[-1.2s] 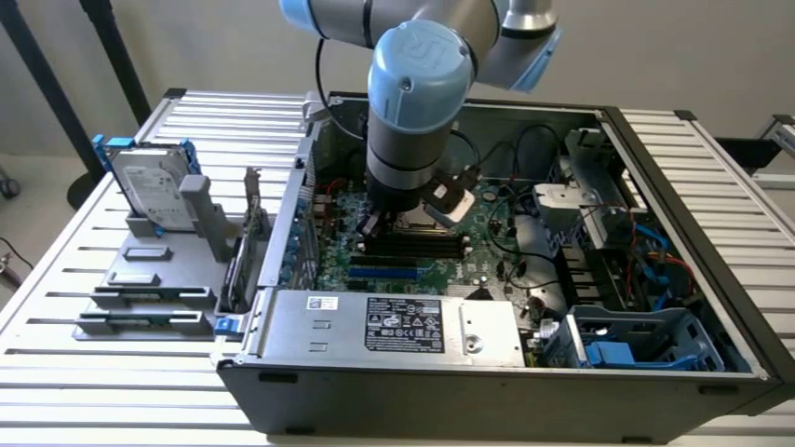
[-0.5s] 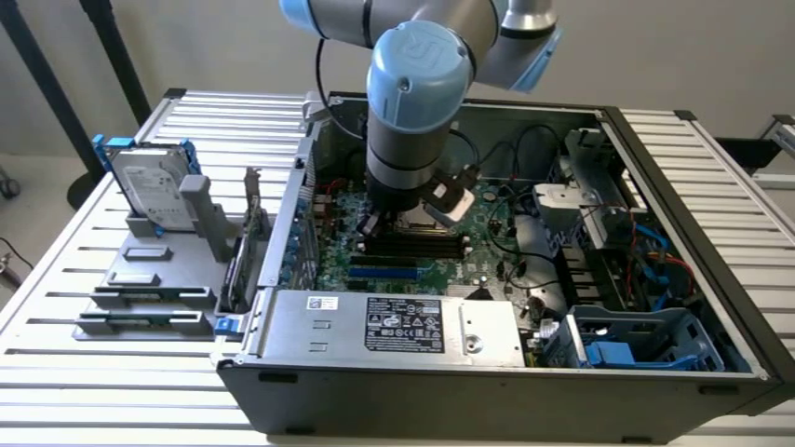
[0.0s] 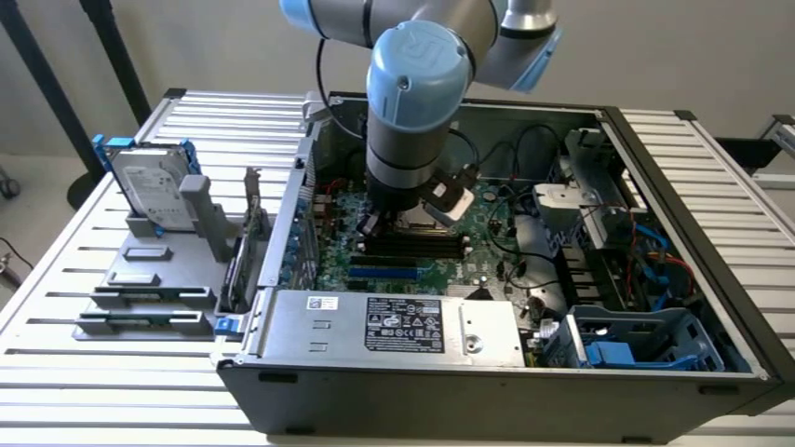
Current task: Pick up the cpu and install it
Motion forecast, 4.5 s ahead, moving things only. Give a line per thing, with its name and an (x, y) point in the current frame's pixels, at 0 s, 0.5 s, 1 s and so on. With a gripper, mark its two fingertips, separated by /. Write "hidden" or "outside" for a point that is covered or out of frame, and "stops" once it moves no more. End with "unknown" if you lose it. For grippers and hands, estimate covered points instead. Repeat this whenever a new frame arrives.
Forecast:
gripper: (390, 225)/(390, 225) (390, 226)/(390, 226) (390, 221)/(390, 221) (390, 211)/(390, 211) (388, 204)/(389, 204) stops

